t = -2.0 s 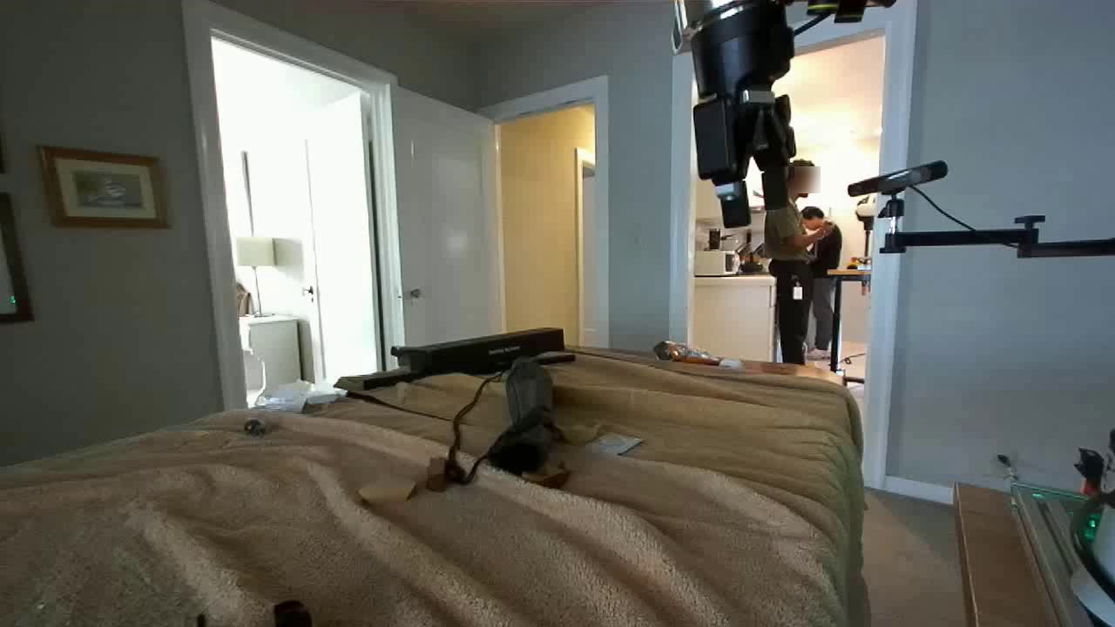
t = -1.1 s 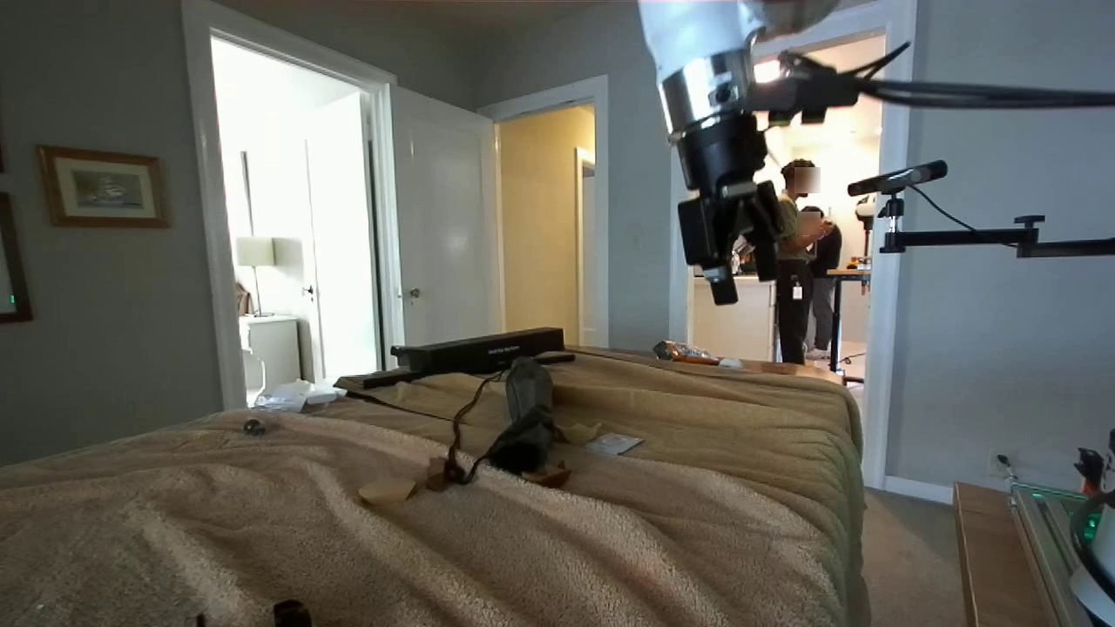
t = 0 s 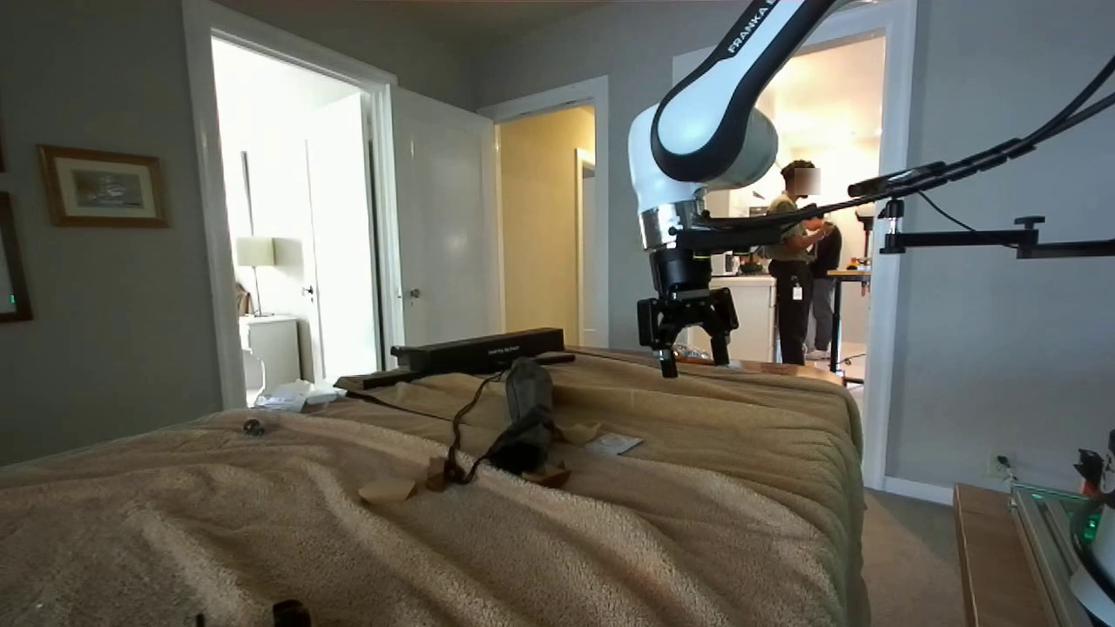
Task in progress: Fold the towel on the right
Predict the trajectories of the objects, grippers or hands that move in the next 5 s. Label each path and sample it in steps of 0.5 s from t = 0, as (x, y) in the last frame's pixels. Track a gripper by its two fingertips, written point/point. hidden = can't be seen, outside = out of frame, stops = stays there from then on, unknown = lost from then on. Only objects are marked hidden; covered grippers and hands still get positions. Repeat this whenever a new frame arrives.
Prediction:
gripper: (720, 364)/(673, 377) (657, 339)/(605, 340) (647, 331)/(603, 330) (660, 316)/(617, 316) (660, 316)/(617, 316) (661, 317)/(618, 316) (674, 399)/(627, 401) (717, 405)/(675, 410) (733, 390)/(695, 399) (724, 394)/(690, 406) (718, 419)/(697, 429)

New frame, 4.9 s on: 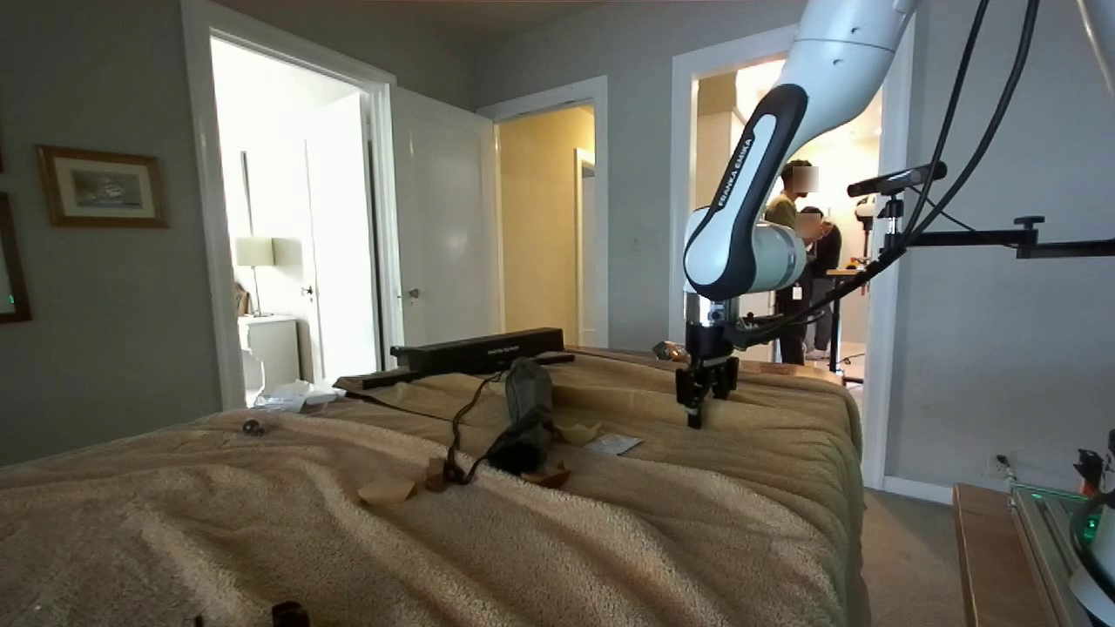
tan towel: (697, 418) (699, 420) (705, 417) (712, 404) (703, 385) (706, 396) (710, 411) stops
gripper: (719, 415)/(695, 426) (710, 416)/(703, 419) (699, 388)/(697, 389) (685, 340)/(683, 341) (654, 286)/(652, 286) (632, 313)/(629, 313) (630, 359)/(628, 360) (633, 371)/(628, 372) (681, 360)/(659, 367) (758, 360)/(730, 374) (758, 387)/(732, 402)

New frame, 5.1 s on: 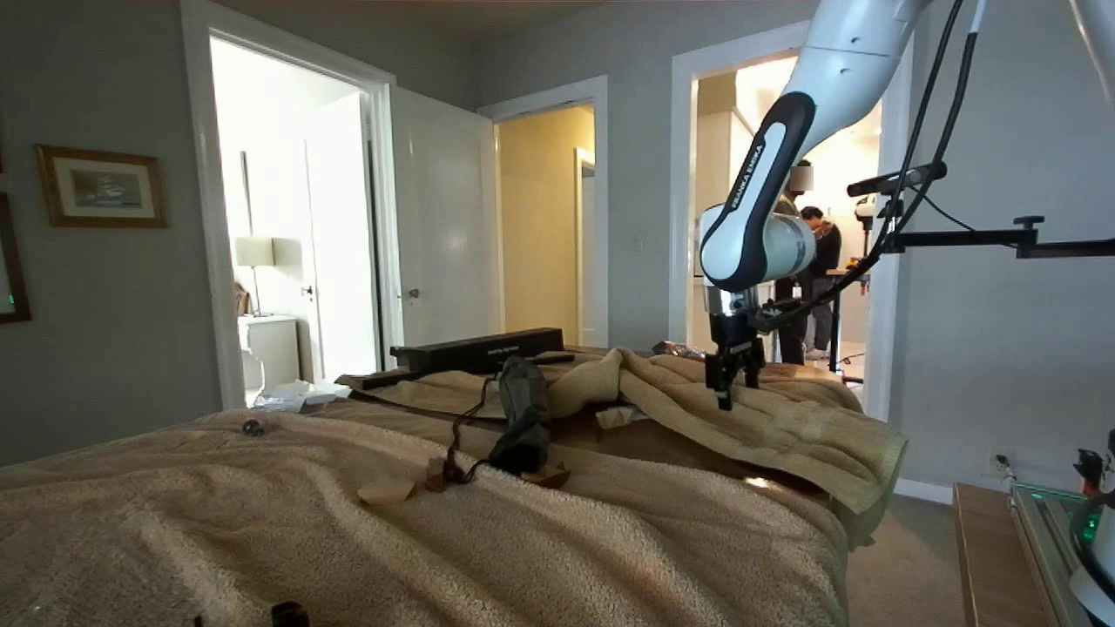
tan towel: (711, 416) (711, 415) (711, 402) (697, 374) (671, 367) (643, 366) (638, 375) (638, 380) (640, 380) stops
gripper: (752, 393)/(727, 408) (740, 404)/(726, 412) (743, 370)/(740, 372) (720, 313)/(717, 314) (666, 252)/(663, 252) (631, 281)/(628, 282) (639, 325)/(636, 325) (641, 345)/(638, 345) (646, 345)/(638, 348) (663, 323)/(644, 329) (683, 313)/(660, 320)

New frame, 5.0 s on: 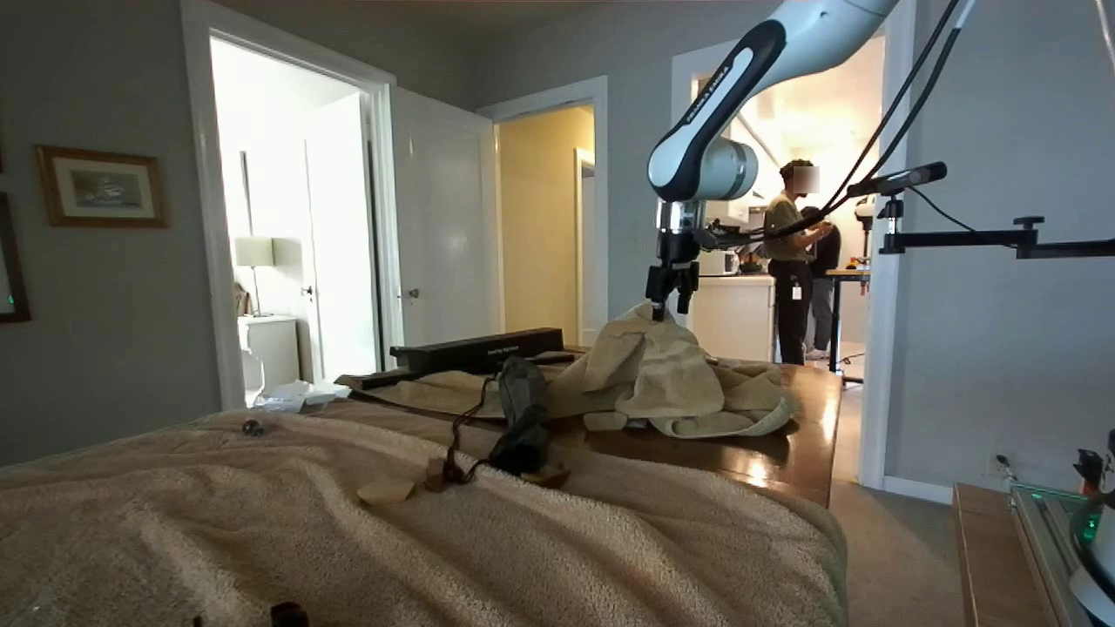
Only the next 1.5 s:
gripper: (683, 313)/(660, 320) (683, 318)/(655, 324) (748, 304)/(720, 317) (766, 291)/(737, 306)

